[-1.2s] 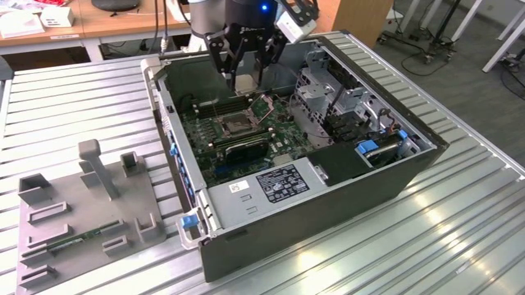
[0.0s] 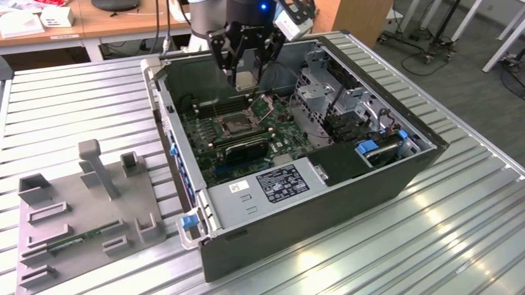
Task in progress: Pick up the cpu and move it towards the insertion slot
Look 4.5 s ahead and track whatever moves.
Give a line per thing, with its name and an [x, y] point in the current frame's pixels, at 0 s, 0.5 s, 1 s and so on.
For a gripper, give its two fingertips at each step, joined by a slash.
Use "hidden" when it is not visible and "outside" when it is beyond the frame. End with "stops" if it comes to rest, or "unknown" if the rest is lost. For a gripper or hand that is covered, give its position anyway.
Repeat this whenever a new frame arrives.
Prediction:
gripper: [281, 116]/[262, 122] [281, 116]/[262, 121] [281, 116]/[261, 121] [281, 116]/[261, 121] [280, 116]/[261, 121] [279, 116]/[260, 120] [277, 114]/[258, 119] [275, 113]/[257, 117] stops

